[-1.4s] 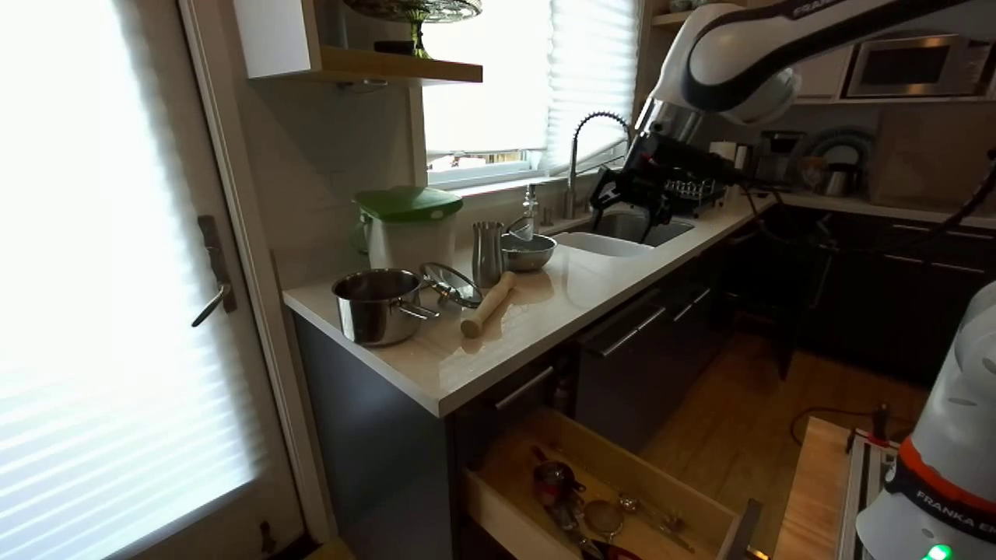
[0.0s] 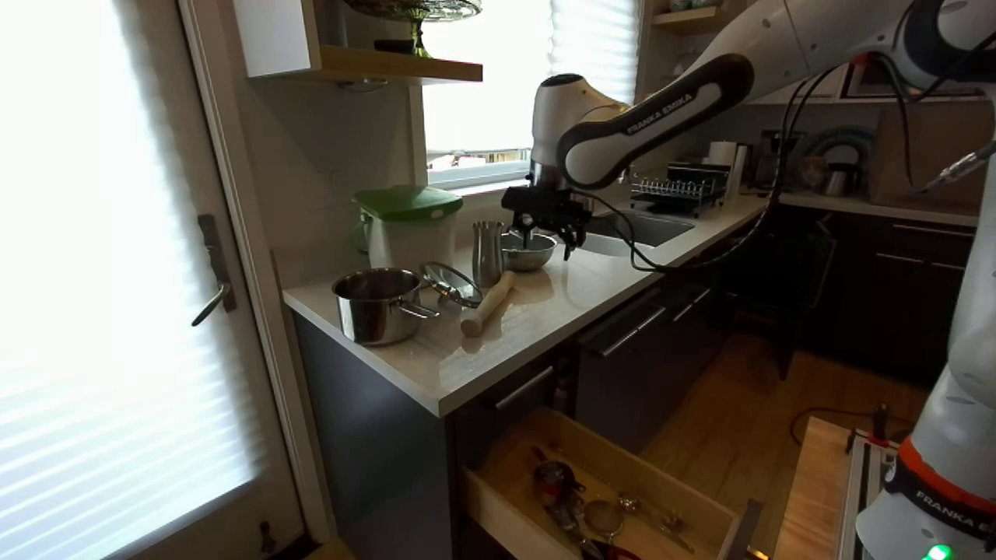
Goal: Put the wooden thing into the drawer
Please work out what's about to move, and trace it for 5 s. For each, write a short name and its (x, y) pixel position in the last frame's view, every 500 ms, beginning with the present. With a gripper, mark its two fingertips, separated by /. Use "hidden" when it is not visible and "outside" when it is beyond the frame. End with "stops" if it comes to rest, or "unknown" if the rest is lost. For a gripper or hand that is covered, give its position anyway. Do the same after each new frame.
wooden rolling pin: (490, 303) (490, 303) (490, 303) (490, 303) (491, 303) (491, 303) (496, 302) (513, 298) (530, 293) (559, 312) (603, 357)
gripper: (566, 258)/(528, 248) (553, 265)/(516, 255) (516, 280)/(481, 265) (518, 284)/(484, 269) (516, 296)/(485, 282) (510, 303)/(489, 295) (508, 302)/(492, 297) (503, 290)/(487, 284) (531, 291)/(512, 285) (576, 324)/(553, 318) (633, 375)/(608, 370)

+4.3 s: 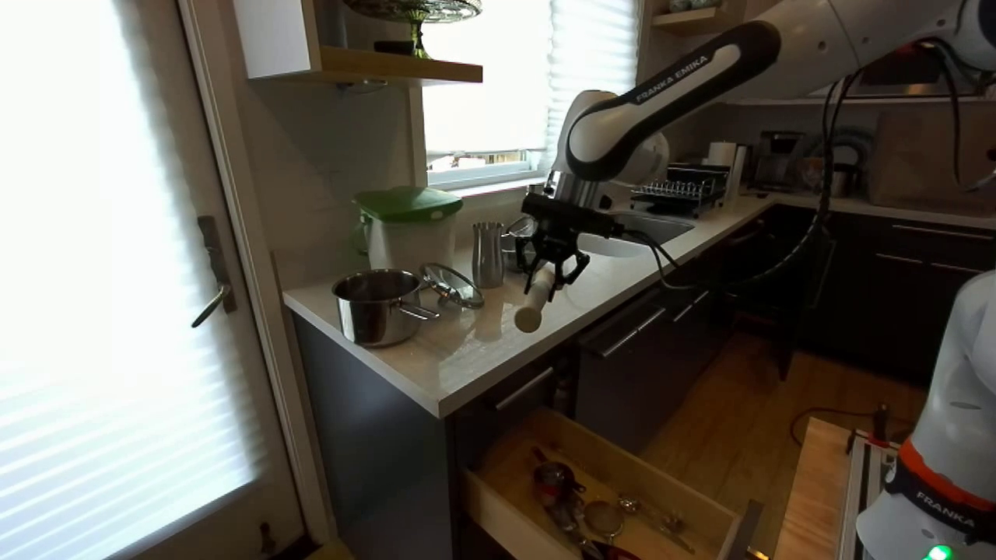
wooden rolling pin: (538, 291) (583, 336) (627, 381) (622, 385) (642, 420) (640, 442) (630, 451) (631, 467) (628, 477) (629, 475) (636, 480)
gripper: (551, 301)/(530, 294) (610, 352)/(586, 347) (638, 391)/(613, 384) (627, 393)/(604, 384) (649, 422)/(625, 421) (637, 418)/(617, 426) (617, 426)/(598, 435) (616, 451)/(598, 463) (609, 450)/(594, 464) stops

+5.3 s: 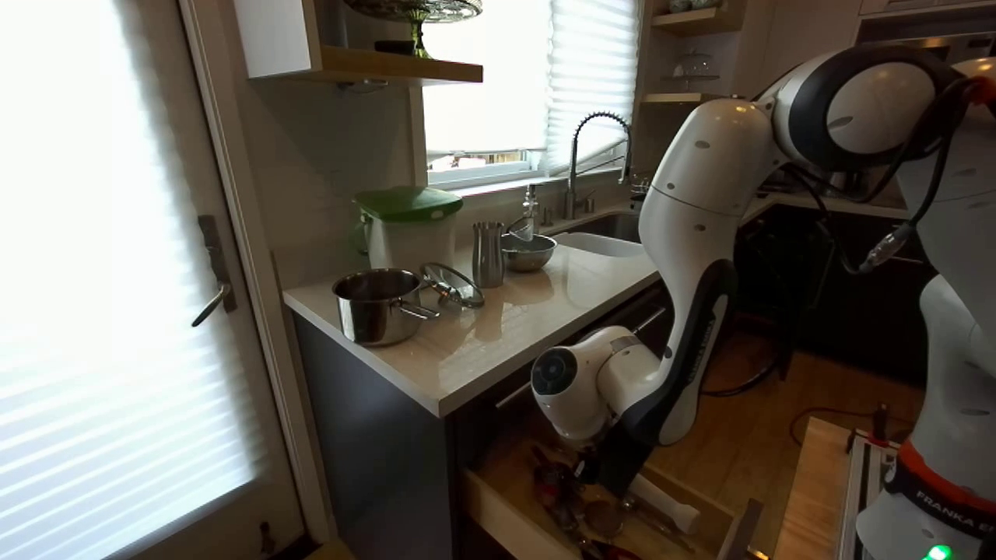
wooden rolling pin: (640, 487) (638, 499) (630, 502) (626, 508) (619, 504) (621, 502) (628, 502) (636, 501) (647, 509) stops
gripper: (614, 456)/(602, 473) (612, 467)/(601, 484) (608, 472)/(597, 489) (602, 476)/(591, 493) (603, 470)/(590, 486) (592, 478)/(579, 494) (606, 482)/(593, 498) (613, 462)/(599, 477) (620, 475)/(607, 491) (627, 478)/(615, 495) (621, 472)/(609, 488)

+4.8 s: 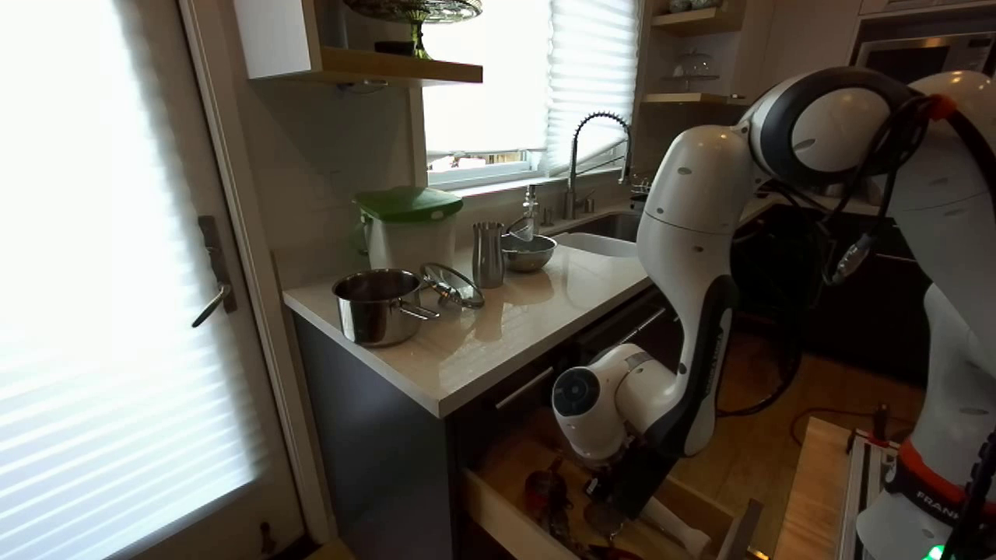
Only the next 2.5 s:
wooden rolling pin: (646, 509) (639, 507) (638, 515) (626, 513) stops
gripper: (625, 474)/(613, 490) (617, 476)/(605, 492) (617, 483)/(602, 505) (614, 468)/(591, 506) (618, 451)/(597, 492) (608, 404)/(585, 443)

